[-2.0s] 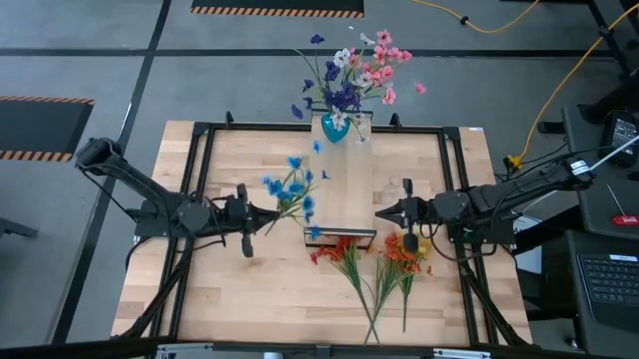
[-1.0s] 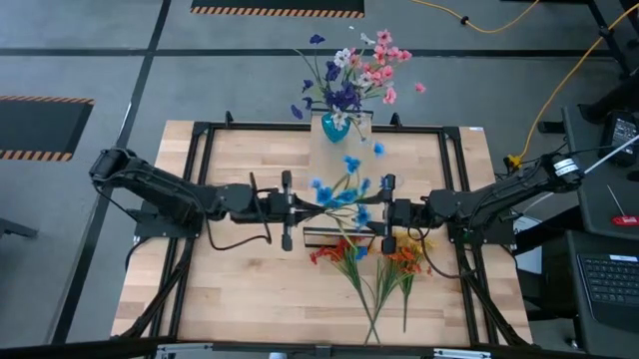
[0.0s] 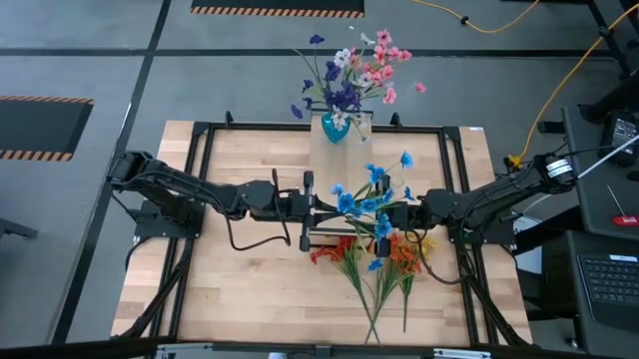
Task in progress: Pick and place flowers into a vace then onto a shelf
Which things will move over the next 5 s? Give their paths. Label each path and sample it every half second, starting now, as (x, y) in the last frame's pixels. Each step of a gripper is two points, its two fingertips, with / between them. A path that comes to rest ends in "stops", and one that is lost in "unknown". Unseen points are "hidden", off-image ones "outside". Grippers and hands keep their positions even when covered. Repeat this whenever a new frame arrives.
blue flower bunch: (365, 204) (366, 202) (367, 199) (370, 194) (381, 184) (404, 170) (423, 151) (413, 150) (412, 154) (410, 159) (407, 163)
robot's left gripper: (344, 212)/(344, 212) (345, 205)/(345, 205) (346, 205)/(346, 205) (344, 210)/(343, 215) (320, 214)/(319, 223) (289, 202)/(289, 202) (290, 195)/(290, 196) stops
robot's right gripper: (345, 222)/(346, 204) (346, 218)/(346, 201) (344, 206)/(345, 196) (344, 204)/(344, 203) (361, 191)/(361, 191) (388, 180)/(388, 179) (408, 166)/(409, 165) (404, 165)/(404, 165) (402, 165)/(402, 165) (399, 172)/(399, 171) (397, 175)/(400, 172)

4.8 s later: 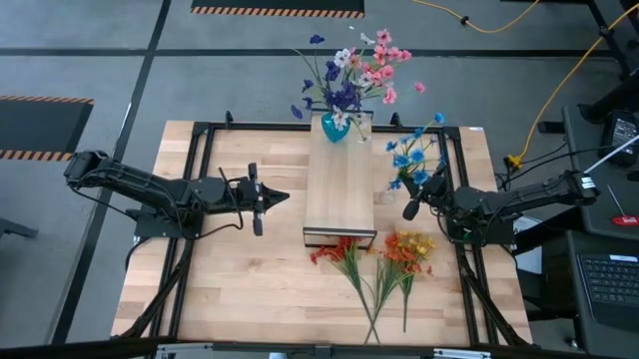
blue flower bunch: (410, 162) (401, 164) (389, 168) stops
robot's left gripper: (290, 195)/(290, 196) (290, 195)/(290, 196) (290, 195)/(290, 196) (290, 195)/(290, 196) (288, 185)/(288, 186) (288, 168)/(288, 169) (291, 161)/(291, 161) stops
robot's right gripper: (399, 174)/(399, 173) (395, 180)/(399, 174) (393, 183)/(400, 172) (402, 183)/(410, 172) (403, 193)/(409, 183) (403, 194)/(405, 190) (398, 209)/(398, 209) (388, 241)/(389, 241) (369, 275)/(369, 275) (360, 283)/(365, 276) (349, 287)/(360, 275)

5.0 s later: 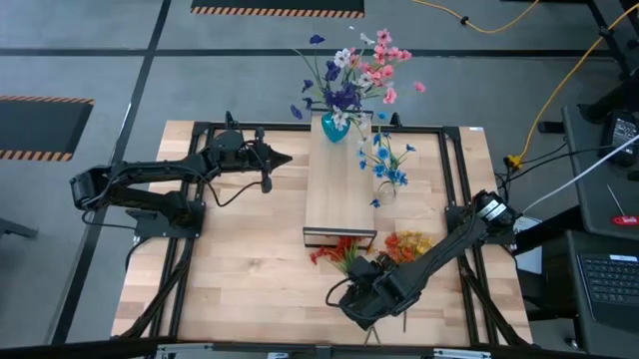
red flower bunch: (348, 273) (348, 273) (348, 273) (345, 273) (343, 274) (331, 277) (327, 276) (331, 271) (340, 264) (360, 253) (382, 233)
robot's right gripper: (349, 287)/(360, 275) (346, 280)/(358, 269) (348, 279)/(359, 268) (344, 278)/(355, 268) (342, 274)/(347, 269) (336, 283)/(336, 283) (331, 284)/(331, 283) (329, 282)/(329, 282) (340, 271)/(340, 270) (358, 269)/(358, 269) (380, 244)/(380, 244)

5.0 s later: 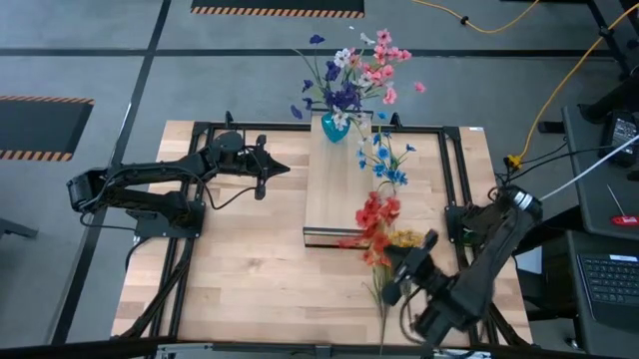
red flower bunch: (382, 233) (387, 225) (378, 234) (378, 233) (404, 201) (431, 174) (446, 160) (434, 156) (423, 152) (418, 154) (414, 157)
robot's right gripper: (380, 244)/(380, 244) (408, 231)/(408, 230) (393, 254)/(393, 253) (392, 243)/(392, 242) (406, 207)/(406, 207) (420, 181)/(421, 181) (429, 164)/(429, 163) (419, 156)/(419, 155) (408, 154)/(409, 153) (411, 160)/(411, 160) (402, 163)/(404, 161)

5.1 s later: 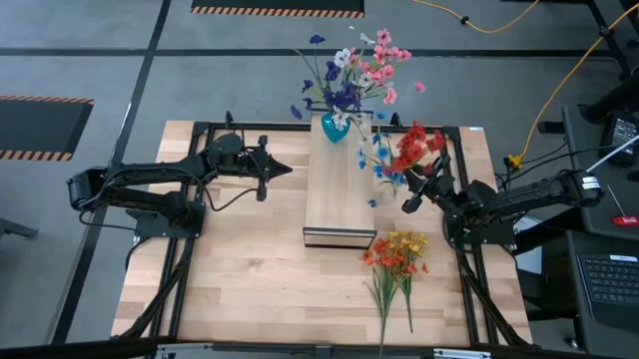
red flower bunch: (413, 158) (408, 161) (403, 165) (400, 168) (399, 168) (397, 168) stops
robot's right gripper: (401, 164)/(403, 160) (393, 171)/(400, 162) (386, 177)/(395, 165) (388, 175)/(398, 162) (393, 180)/(401, 167) (403, 188)/(410, 175) (404, 198)/(405, 193) (403, 225)/(403, 225) (404, 263)/(404, 263) (396, 293)/(396, 293) (392, 300)/(397, 297)

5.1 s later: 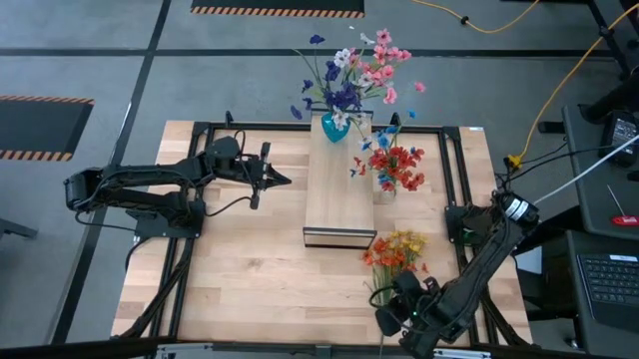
orange flower bunch: (386, 277) (386, 277) (386, 277) (386, 277) (386, 277) (385, 277) (383, 278) (375, 280) (386, 283) (404, 274) (412, 260)
yellow flower bunch: (406, 265) (406, 265) (406, 265) (406, 265) (406, 265) (406, 265) (405, 265) (399, 263) (398, 264) (397, 266) (393, 271)
robot's right gripper: (390, 302)/(396, 298) (381, 311)/(394, 305) (382, 308)/(395, 303) (379, 309)/(391, 304) (377, 308)/(388, 302) (375, 304)/(387, 299) (380, 302)/(385, 300) (380, 304)/(381, 304) (401, 311)/(401, 311) (418, 296)/(418, 295) (420, 270)/(420, 270)

